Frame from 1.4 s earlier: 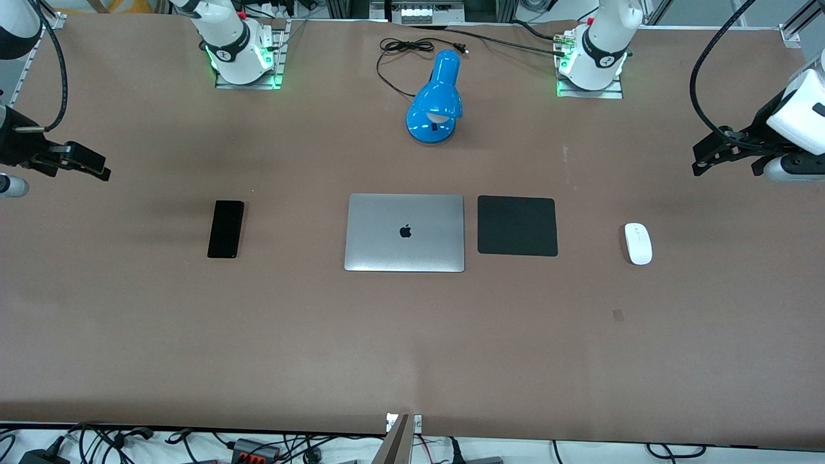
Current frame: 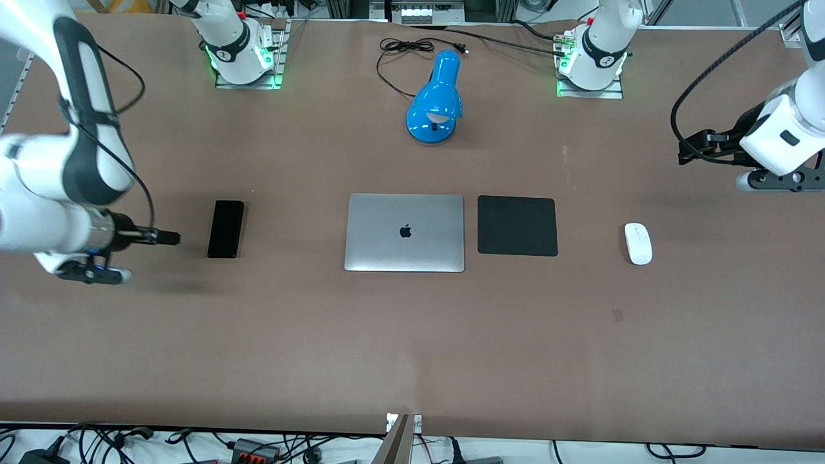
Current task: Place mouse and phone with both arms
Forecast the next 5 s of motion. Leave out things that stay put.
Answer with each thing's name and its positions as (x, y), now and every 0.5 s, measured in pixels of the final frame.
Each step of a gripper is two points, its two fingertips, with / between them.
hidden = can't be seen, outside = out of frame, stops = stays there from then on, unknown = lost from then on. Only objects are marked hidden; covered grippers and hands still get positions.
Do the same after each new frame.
black phone: (226, 228) (226, 228) (226, 228) (226, 228) (226, 228) (226, 229) (265, 226) (301, 224) stops
white mouse: (638, 244) (638, 244) (638, 244) (638, 244) (638, 244) (638, 244) (638, 244) (634, 242) (612, 237) (590, 231) (557, 224)
robot's left gripper: (681, 161)/(732, 160) (699, 184)/(745, 179) (694, 197)/(739, 192) (704, 211)/(751, 211) (666, 233)/(705, 234) (643, 252)/(678, 250) (628, 252)/(662, 251) (620, 252)/(646, 251) (625, 249)/(647, 249) (576, 241)/(599, 244) (518, 226)/(539, 228)
robot's right gripper: (143, 235)/(179, 239) (196, 238)/(229, 241) (206, 230)/(237, 233) (209, 228)/(239, 231) (211, 227)/(241, 231) (215, 228)/(239, 231) (257, 225)/(282, 227) (290, 224)/(315, 225) (293, 225)/(318, 226) (277, 235)/(310, 237) (160, 187)/(201, 195)

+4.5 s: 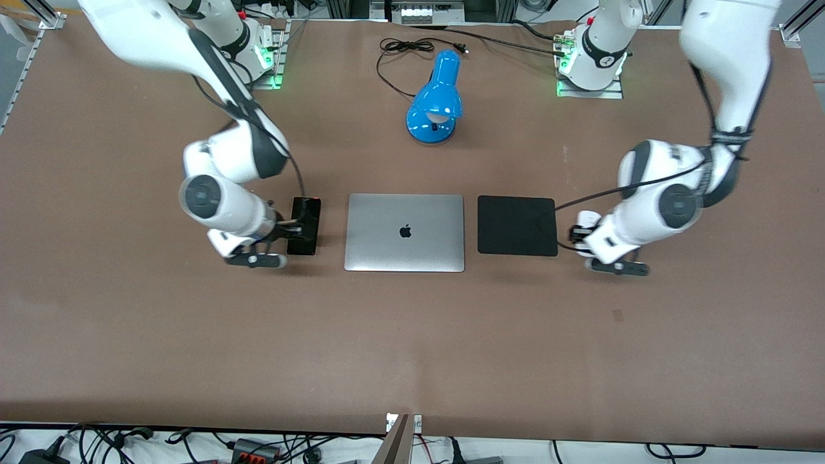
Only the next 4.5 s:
white mouse: (589, 231) (556, 224) (525, 218) stops
robot's left gripper: (574, 241)/(596, 243) (517, 226)/(539, 228) (512, 225)/(533, 226) (509, 226)/(541, 226) (579, 244)/(618, 242) (666, 246)/(716, 250) (681, 209)/(731, 212) (670, 202)/(721, 206) (674, 204)/(722, 206) (675, 173)/(725, 176)
robot's right gripper: (275, 235)/(308, 237) (157, 185)/(197, 193) (141, 167)/(182, 172) (117, 161)/(160, 163) (80, 164)/(123, 170) (71, 172)/(116, 179) stops

